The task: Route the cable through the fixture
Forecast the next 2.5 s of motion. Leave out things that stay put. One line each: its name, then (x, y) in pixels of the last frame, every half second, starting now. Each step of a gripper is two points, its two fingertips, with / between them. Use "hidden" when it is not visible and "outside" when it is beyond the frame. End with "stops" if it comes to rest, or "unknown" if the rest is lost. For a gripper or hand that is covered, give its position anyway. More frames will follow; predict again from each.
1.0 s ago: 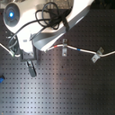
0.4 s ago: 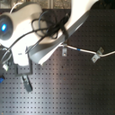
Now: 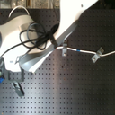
robot gripper: (24, 58)/(24, 55) (25, 54)/(25, 51) (29, 54)/(30, 51) (31, 53)/(31, 50) (27, 52)/(28, 49) (25, 51)/(26, 48)

